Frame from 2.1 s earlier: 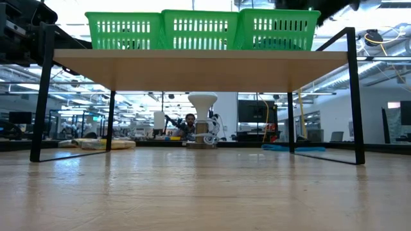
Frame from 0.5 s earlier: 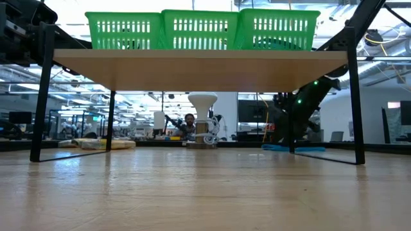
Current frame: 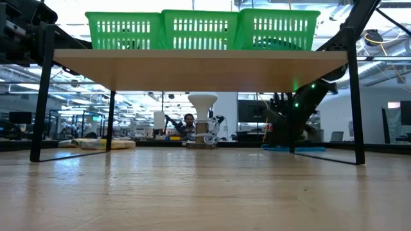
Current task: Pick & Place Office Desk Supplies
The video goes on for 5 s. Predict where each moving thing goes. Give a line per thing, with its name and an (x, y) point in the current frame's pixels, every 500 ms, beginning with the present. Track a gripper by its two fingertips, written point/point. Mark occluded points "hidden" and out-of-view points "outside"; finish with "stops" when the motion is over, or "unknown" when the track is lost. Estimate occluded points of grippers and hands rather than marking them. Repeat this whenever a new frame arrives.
coiled blue cable: (275, 147) (275, 148) (275, 148) (274, 144) (270, 128) hidden (277, 31) (270, 20) (270, 8) (274, 4) (277, 20)
robot's right gripper: (267, 145)/(275, 146) (267, 144)/(272, 145) (269, 144)/(269, 144) (266, 142)/(266, 142) (262, 114)/(262, 114) (260, 77)/(260, 77) (254, 51)/(254, 51) (254, 21)/(254, 21) (263, 1)/(263, 1) outside/(265, 0) outside/(263, 5)

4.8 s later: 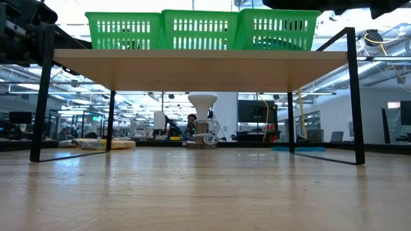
coiled blue cable: (277, 5) (277, 41) stops
coiled blue cable: (311, 149) (311, 149) (311, 149) (311, 149) (311, 149) (311, 149) (311, 149) (311, 149) (310, 145) (304, 134) (290, 109)
robot's right gripper: outside/(264, 3) (265, 0)/(261, 11) (254, 31)/(257, 38) (267, 71)/(273, 75) (287, 110)/(293, 113) (311, 132)/(320, 133) (318, 143)/(327, 144) (312, 148)/(321, 149) (315, 149)/(318, 149) (308, 138)/(308, 138) (291, 106)/(291, 106)

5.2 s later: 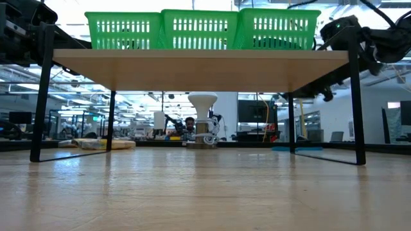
coiled blue cable: (281, 96) hidden hidden hidden (273, 18) (273, 25) (274, 31) (275, 35) (276, 39) (277, 42) (277, 42)
robot's right gripper: (282, 93)/(282, 93) (270, 67)/(270, 67) (263, 19)/(263, 19) (269, 16)/(268, 16) (270, 13)/(267, 19) (271, 15)/(266, 25) (271, 13)/(266, 25) (271, 16)/(266, 23) (267, 41)/(270, 44) (290, 106)/(295, 107) (303, 135)/(310, 134)

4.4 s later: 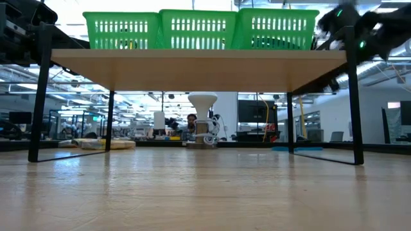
coiled blue cable: (308, 149) (308, 149) (308, 149) (308, 149) (308, 148) (308, 147) (303, 142) (289, 129) (279, 117) hidden (275, 17)
robot's right gripper: (285, 93)/(290, 95) (300, 130)/(306, 129) (310, 141)/(317, 140) (310, 142)/(316, 141) (310, 146)/(315, 145) (310, 147)/(310, 147) (300, 140)/(300, 140) (285, 127)/(285, 127) (273, 107)/(273, 107) (266, 65)/(266, 65) (264, 29)/(264, 29)

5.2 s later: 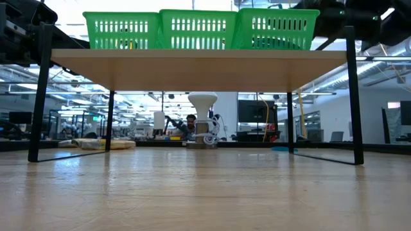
coiled blue cable: (275, 17) (272, 8) (266, 3) (259, 6) (265, 5) (269, 5) (270, 5) (270, 7) (270, 9) (268, 14) (267, 25)
robot's right gripper: (266, 18)/(266, 18) outside (253, 4)/(253, 4) (252, 16)/(252, 16) (256, 15)/(255, 16) (265, 1)/(263, 4) (266, 2)/(263, 8) (268, 1)/(262, 11) outside/(262, 12) (269, 4)/(263, 17) (269, 13)/(263, 25)

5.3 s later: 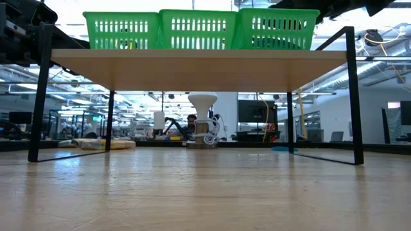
robot's right gripper: (269, 15)/(262, 23) (261, 14)/(260, 28) (266, 9)/(262, 24) (275, 28)/(277, 35) (289, 77)/(295, 77) (295, 104)/(301, 102) (294, 127)/(301, 128) (289, 136)/(296, 138) (284, 147)/(291, 148) (288, 149)/(291, 150) (291, 150)/(291, 150)

